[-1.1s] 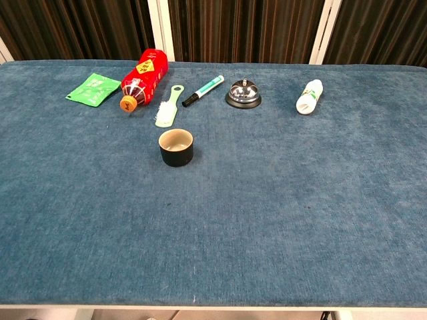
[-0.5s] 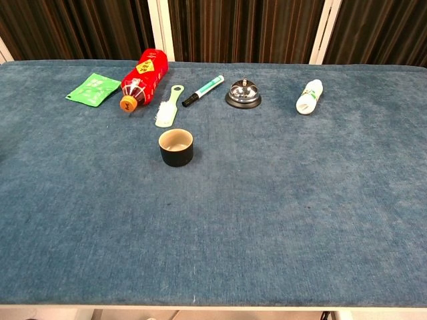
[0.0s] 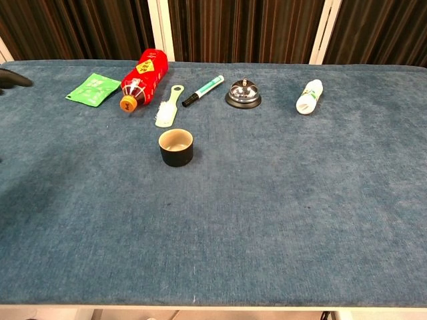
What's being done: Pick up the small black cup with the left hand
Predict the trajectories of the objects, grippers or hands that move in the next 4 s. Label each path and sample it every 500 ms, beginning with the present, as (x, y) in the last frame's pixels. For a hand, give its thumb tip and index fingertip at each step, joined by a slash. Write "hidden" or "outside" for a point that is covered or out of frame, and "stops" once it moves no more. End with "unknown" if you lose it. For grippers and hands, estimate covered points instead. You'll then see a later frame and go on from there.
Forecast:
small black cup: (176, 147) (176, 147) (176, 147) (176, 147) (176, 147) (176, 148) (175, 150) (168, 134) (151, 72)
left robot hand: (0, 161)/(31, 83) (95, 157)/(120, 89) (136, 171)/(157, 113) (166, 173)/(186, 119) (176, 168)/(194, 126) (175, 163)/(189, 130) (180, 161)/(190, 136) (172, 147)/(183, 120) (155, 87)/(169, 57)

